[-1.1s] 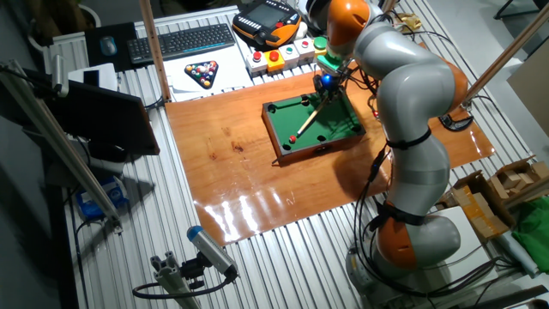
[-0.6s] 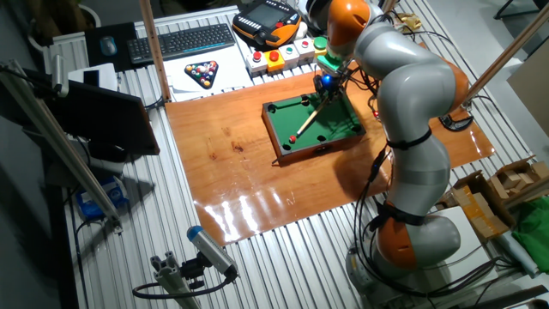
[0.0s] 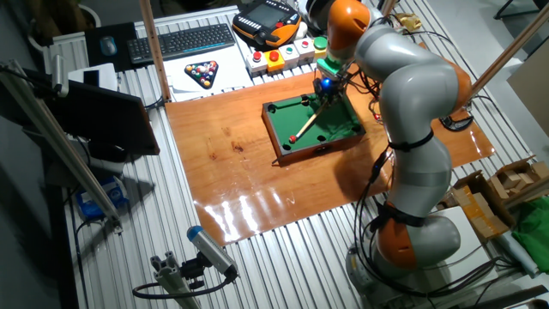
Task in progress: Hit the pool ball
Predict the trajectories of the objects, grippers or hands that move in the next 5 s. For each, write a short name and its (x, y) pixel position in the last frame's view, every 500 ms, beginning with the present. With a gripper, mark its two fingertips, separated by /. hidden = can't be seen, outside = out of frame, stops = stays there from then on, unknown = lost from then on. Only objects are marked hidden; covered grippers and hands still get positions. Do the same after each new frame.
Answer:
red pool ball: (293, 139) (289, 145) hidden hidden hidden hidden hidden hidden hidden (321, 140) (321, 140)
small wooden cue stick: (316, 114) (315, 115) (315, 114) (317, 110) (318, 106) (320, 103) (321, 104) (323, 104) stops
gripper: (320, 105)/(323, 107) (319, 104)/(322, 106) (319, 104)/(322, 106) (320, 100)/(323, 102) (320, 98)/(323, 100) (323, 96)/(326, 98) (326, 96)/(329, 98) stops

